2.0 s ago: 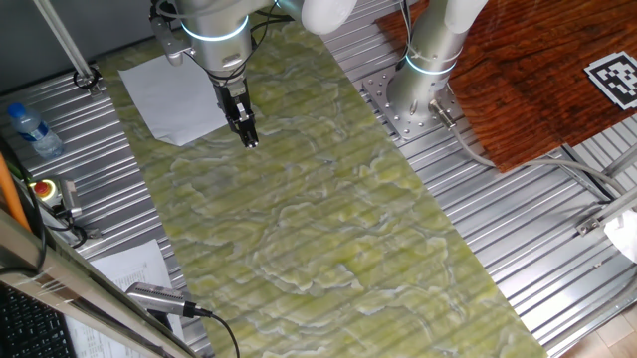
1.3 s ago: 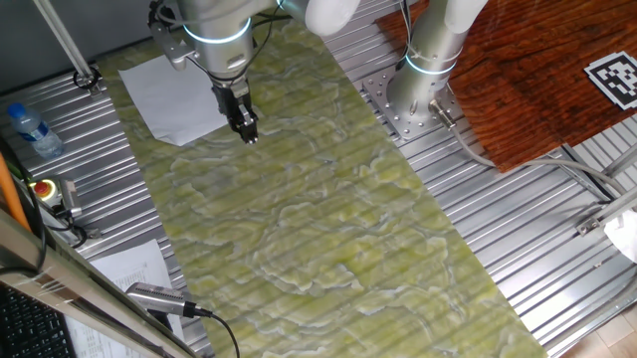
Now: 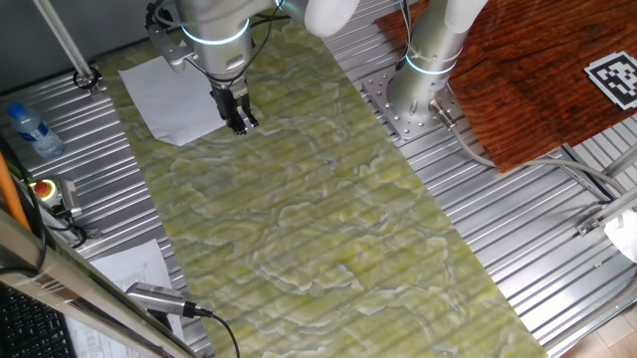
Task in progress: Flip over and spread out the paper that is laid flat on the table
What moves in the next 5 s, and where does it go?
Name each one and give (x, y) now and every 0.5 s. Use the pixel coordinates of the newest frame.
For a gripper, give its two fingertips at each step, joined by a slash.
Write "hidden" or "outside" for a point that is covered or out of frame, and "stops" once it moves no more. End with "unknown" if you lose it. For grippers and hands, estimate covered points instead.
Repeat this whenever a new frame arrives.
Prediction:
gripper: (238, 133)/(238, 133) (238, 133)/(238, 133) (237, 133)/(237, 133) (230, 138)/(230, 138) (213, 131)/(213, 131) (200, 123)/(200, 123) (199, 121)/(199, 121) (201, 123)/(201, 123) (196, 126)/(196, 126) (188, 124)/(188, 124) (182, 120)/(182, 120)

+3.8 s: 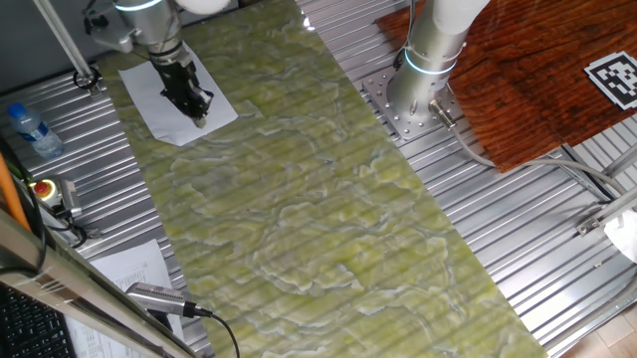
gripper: (201, 125)/(201, 125) (193, 126)/(193, 126) (185, 122)/(185, 122) (179, 120)/(179, 120) stops

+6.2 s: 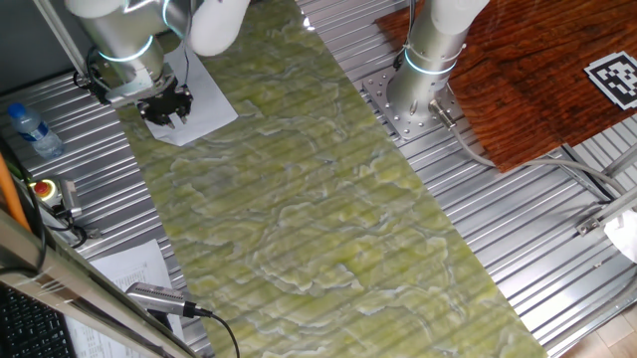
gripper: (181, 122)/(174, 126) (177, 126)/(170, 130) (169, 137)/(162, 141) stops

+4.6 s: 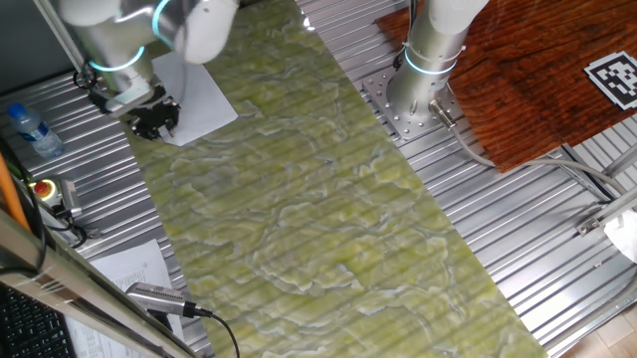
white sheet of paper: (176, 94) (177, 94) (177, 94) (177, 94) (177, 94) (179, 93) (180, 92) (181, 90) (183, 87) stops
gripper: (171, 137)/(164, 141) (171, 137)/(165, 142) (173, 138)/(166, 142) (171, 139)/(164, 144) (170, 141)/(164, 146) (169, 143)/(167, 144) (163, 136)/(163, 136) (153, 118)/(153, 118) (154, 105)/(154, 105) (158, 95)/(158, 95) (158, 97)/(158, 97)

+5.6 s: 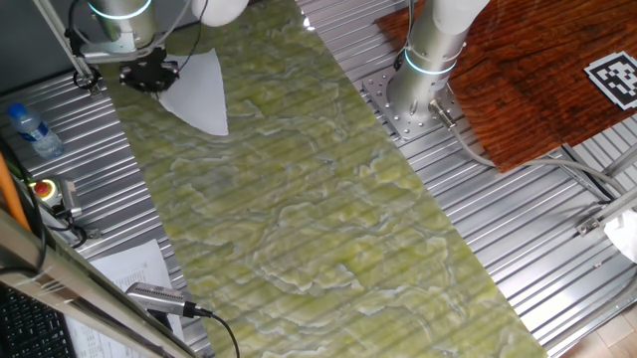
white sheet of paper: (187, 87) (171, 86) (158, 84) (155, 79) (153, 77) (152, 77) (133, 63) (111, 45) (107, 47) (126, 62) (137, 75)
gripper: (158, 97)/(158, 97) (132, 81)/(132, 81) (115, 67)/(115, 67) (116, 55)/(116, 55) (117, 54)/(117, 54) (117, 54)/(117, 54) (101, 43)/(101, 43) (77, 18)/(77, 18) (78, 23)/(78, 23) (95, 44)/(95, 44) (115, 58)/(115, 58)

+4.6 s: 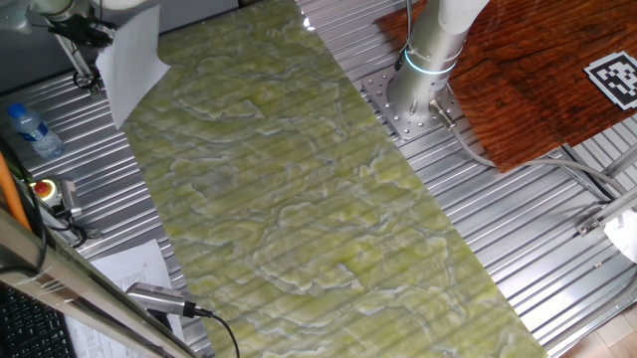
white sheet of paper: (131, 66) (138, 78) (139, 84) (139, 83) (140, 82) (140, 83) (147, 78) (150, 76) (156, 75) (166, 74) (161, 74)
gripper: (98, 47)/(98, 47) (116, 61)/(116, 61) (121, 67)/(121, 67) (123, 68)/(123, 68) (121, 69)/(121, 69) (124, 69)/(124, 69) (138, 71)/(138, 71) (157, 76)/(157, 76) (157, 76)/(157, 76) (161, 75)/(161, 75) (157, 78)/(157, 78)

